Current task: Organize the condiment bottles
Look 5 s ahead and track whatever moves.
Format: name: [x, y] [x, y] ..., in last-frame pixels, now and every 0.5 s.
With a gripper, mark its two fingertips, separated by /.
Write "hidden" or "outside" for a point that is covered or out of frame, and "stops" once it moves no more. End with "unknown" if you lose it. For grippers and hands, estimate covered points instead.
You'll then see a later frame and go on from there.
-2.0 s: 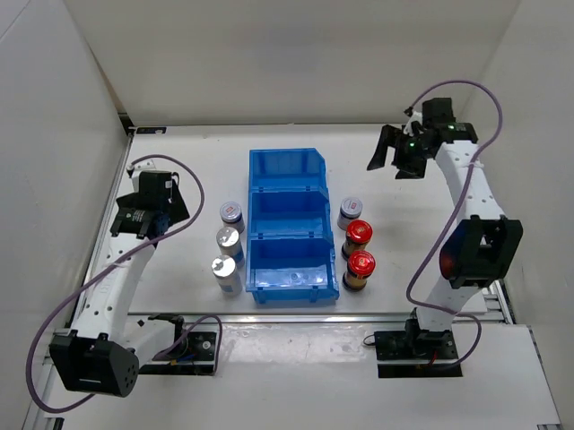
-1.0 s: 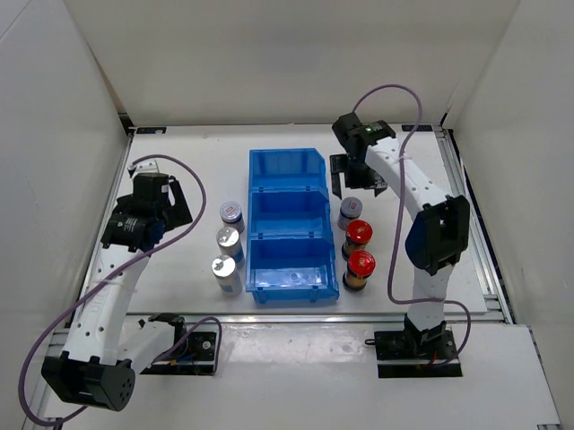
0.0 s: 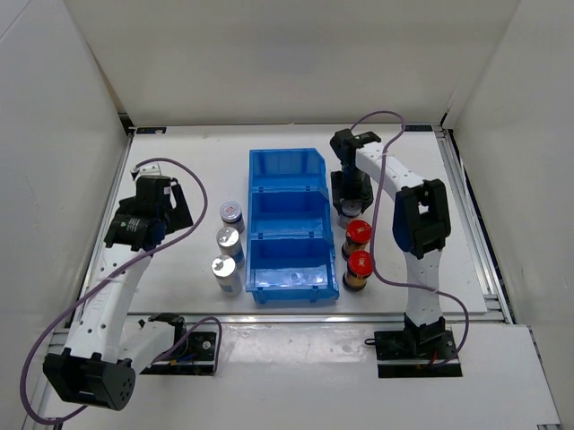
small white-lid jar: [350, 212] [346, 159] [324, 164] [312, 172] stops
small white-lid jar: [232, 218] [232, 218] [232, 218] [232, 218] [232, 218] [232, 218] [232, 218] [232, 218] [231, 217] [229, 214] [222, 192]
robot's left gripper: [148, 227]/[181, 218] [147, 229]/[179, 220] [150, 231]/[182, 222] [157, 233]/[189, 226] [160, 232]/[191, 226] [175, 212]/[206, 208] [207, 201]/[234, 199] [223, 202]/[249, 201] [221, 218]/[246, 215] [218, 218]/[240, 216] [211, 184]/[233, 183]
robot's right gripper: [341, 213]/[361, 212] [338, 163]/[359, 164] [307, 169]/[327, 167] [306, 179]/[325, 177] [300, 173]/[327, 171] [315, 137]/[347, 138] [345, 152]/[378, 151] [379, 172]/[415, 173] [376, 176]/[412, 177] [373, 184]/[408, 185] [376, 191]/[411, 191]

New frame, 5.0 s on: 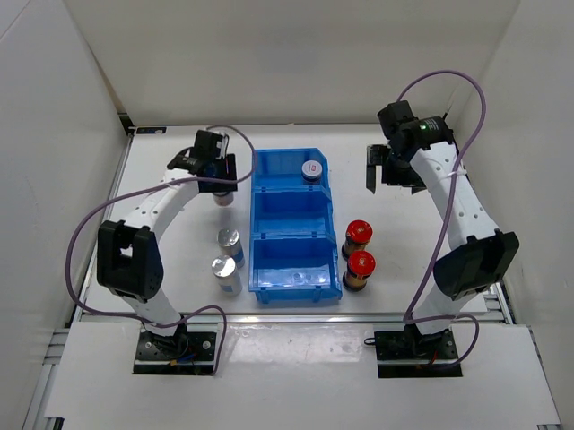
small white-lid jar: [222, 192] hidden [274, 173] hidden [275, 176] stops
red-lid sauce jar: [356, 240] [356, 240] [356, 240] [356, 240] [356, 240] [356, 240] [356, 240] [358, 237] [334, 193] [314, 207] [312, 208]
robot's left gripper: [211, 189]/[233, 188] [257, 144]/[279, 149] [263, 172]/[283, 177] [265, 178]/[284, 182] [258, 164]/[283, 168] [236, 130]/[266, 132] [197, 185]/[228, 186] [192, 197]/[223, 198] [188, 205]/[220, 204] [188, 209]/[219, 208] [187, 211]/[219, 210]
robot's right gripper: [376, 191]/[411, 191] [376, 191]/[411, 192] [375, 196]/[411, 197] [367, 206]/[401, 206] [364, 216]/[397, 215] [361, 222]/[394, 221] [348, 231]/[379, 229] [349, 236]/[373, 235] [325, 192]/[350, 188] [304, 209]/[324, 203] [299, 201]/[328, 192]

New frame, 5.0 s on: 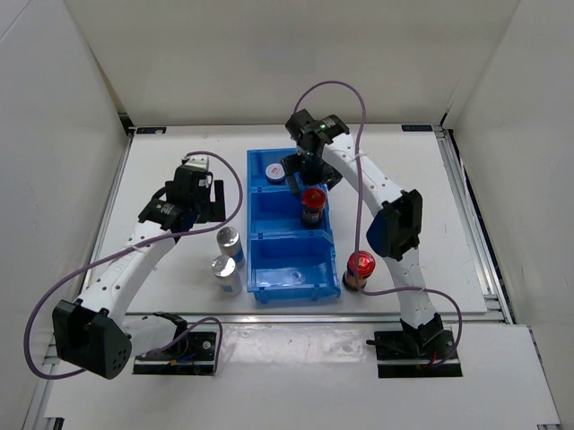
red-lid sauce jar: [358, 271] [358, 271] [358, 271] [356, 257] [347, 189] [294, 186] [276, 195] [281, 205] stops
robot's left gripper: [188, 211]/[219, 211] [189, 213]/[220, 213] [189, 214]/[220, 214] [189, 215]/[220, 214] [189, 216]/[220, 215] [189, 216]/[220, 215] [188, 216]/[219, 215] [188, 215]/[219, 215] [192, 216]/[224, 216] [197, 218]/[227, 219] [218, 220]/[247, 223]
robot's right gripper: [299, 198]/[328, 189] [342, 238]/[376, 233] [343, 265]/[375, 261] [350, 263]/[375, 261] [335, 182]/[361, 181] [277, 159]/[301, 152] [263, 190]/[284, 181] [270, 199]/[290, 191] [268, 199]/[290, 192] [265, 193]/[292, 184] [272, 163]/[303, 155]

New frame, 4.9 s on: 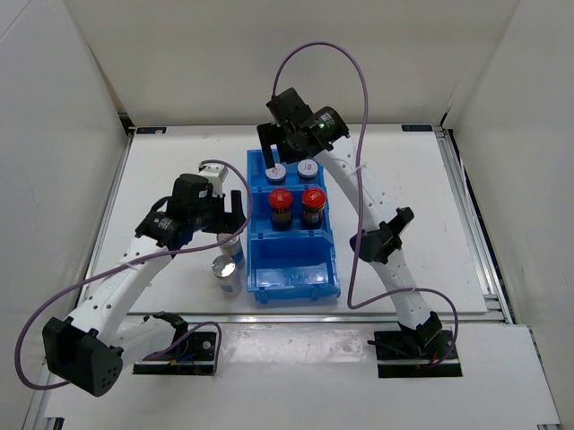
silver-lid shaker bottle: [231, 246] [231, 246] [231, 246] [229, 233] [226, 193] [271, 225] [316, 256] [318, 261] stops
robot's left gripper: [217, 218]/[245, 222] [222, 228]/[245, 231] [222, 231]/[248, 235] [220, 232]/[241, 236] [221, 168]/[245, 175] [305, 218]/[321, 235] [317, 245]/[332, 260] [303, 208]/[330, 227] [221, 257]/[253, 258] [211, 259]/[243, 254] [215, 251]/[248, 247]
robot's right gripper: [271, 164]/[302, 156] [275, 165]/[306, 157] [278, 166]/[310, 158] [283, 168]/[315, 160] [312, 163]/[347, 159] [360, 175]/[396, 179] [364, 184]/[402, 187] [363, 187]/[400, 187] [361, 198]/[397, 198] stops

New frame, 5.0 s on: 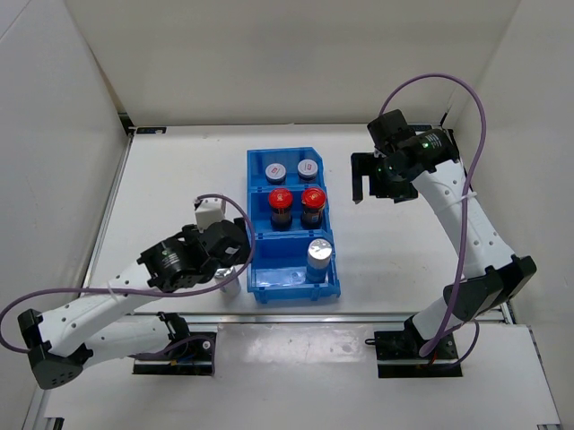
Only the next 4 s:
silver-lid shaker bottle: [227, 275] [227, 275] [226, 275] hidden [271, 260] [277, 257] stops
robot's left gripper: [214, 250]/[247, 246] [203, 274]/[234, 268] [209, 272]/[232, 269] [235, 217]/[261, 220] [259, 249]/[280, 257] [267, 231]/[298, 240] [181, 173]/[216, 163] [163, 213]/[193, 198] [169, 205]/[199, 194]

